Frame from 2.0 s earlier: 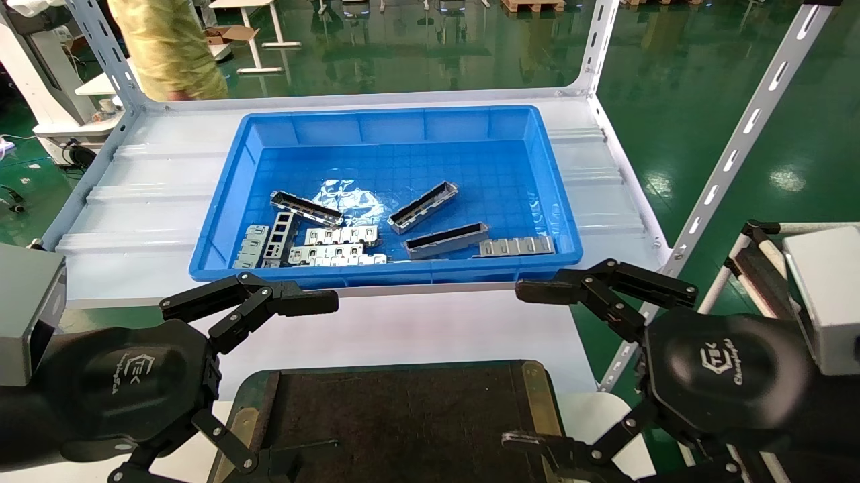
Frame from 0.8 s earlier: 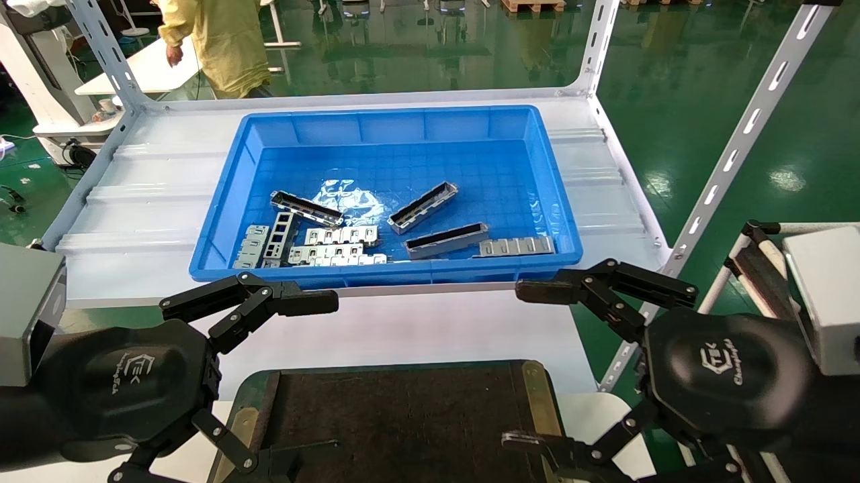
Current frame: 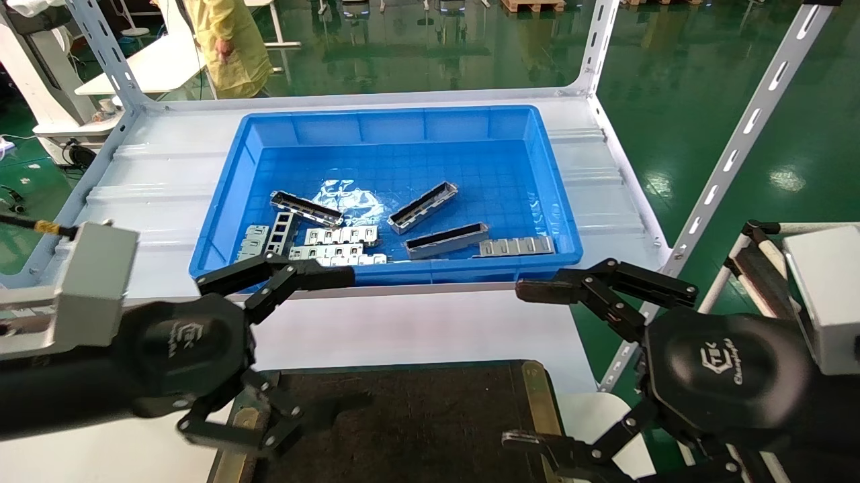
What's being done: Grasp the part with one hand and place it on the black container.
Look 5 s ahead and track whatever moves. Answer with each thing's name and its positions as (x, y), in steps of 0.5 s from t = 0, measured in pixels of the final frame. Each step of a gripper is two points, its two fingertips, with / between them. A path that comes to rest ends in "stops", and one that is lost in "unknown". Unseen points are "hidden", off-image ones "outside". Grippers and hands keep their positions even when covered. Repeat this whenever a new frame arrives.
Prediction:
silver metal part: (423, 207) (423, 207) (423, 207) (423, 207) (423, 207) (423, 207) (423, 207) (423, 207) (423, 207) (428, 172) (450, 146)
robot's left gripper: (372, 357)/(357, 271) (418, 288)/(393, 225) (442, 236)/(412, 189) (453, 205)/(419, 168) (443, 207)/(408, 174) (442, 222)/(408, 191) (434, 222)/(398, 194) (431, 222)/(399, 198) (428, 219)/(408, 204) (425, 188)/(415, 180) (445, 166)/(436, 157)
robot's right gripper: (554, 423)/(556, 310) (554, 423)/(556, 310) (554, 423)/(556, 310) (554, 423)/(556, 310) (554, 423)/(556, 310) (554, 423)/(556, 310) (554, 423)/(556, 310) (550, 417)/(552, 314) (538, 395)/(541, 327) (532, 372)/(534, 346) (531, 362)/(532, 356)

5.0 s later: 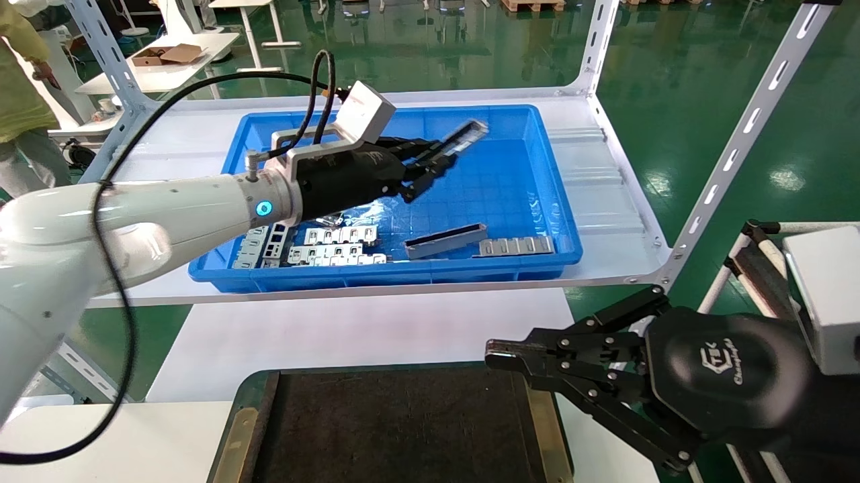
silver metal part: (450, 146) (482, 189) (472, 305) (464, 344) (457, 384) (453, 407) (452, 403) (451, 400) (450, 399) (442, 403) (436, 409)
robot's left gripper: (445, 166)/(436, 157) (461, 219)/(455, 206) (455, 328)/(450, 312) (451, 418)/(446, 401) (452, 427)/(444, 414) (447, 423)/(436, 415) (446, 418)/(435, 414) (449, 409)/(438, 407) (452, 408)/(441, 408) (442, 411)/(432, 411) (438, 417)/(427, 417)

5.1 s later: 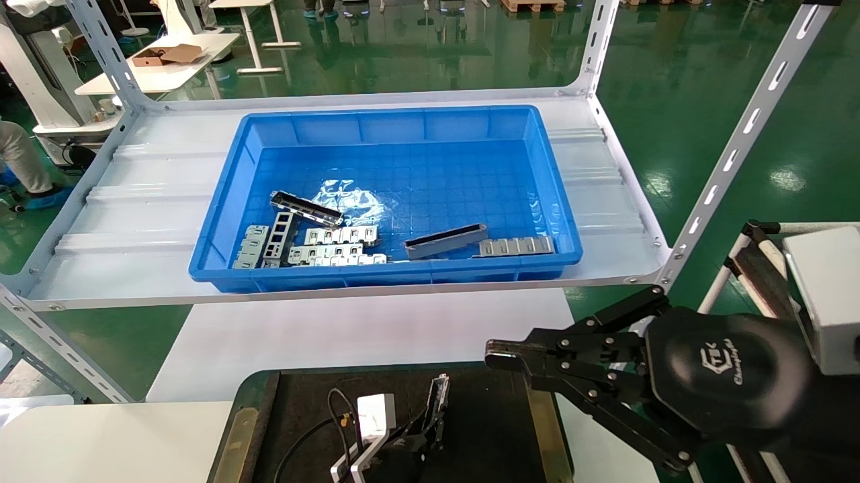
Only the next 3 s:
robot's left gripper: (437, 418)/(426, 418) (434, 421)/(424, 421) (436, 416)/(422, 416) (444, 410)/(416, 409) (436, 415)/(397, 406) (413, 421)/(372, 401) (398, 417)/(357, 393)
robot's right gripper: (531, 361)/(532, 356) (531, 361)/(532, 356) (532, 369)/(533, 349) (537, 393)/(540, 329) (548, 415)/(551, 315) (554, 423)/(556, 310) (554, 423)/(556, 310)

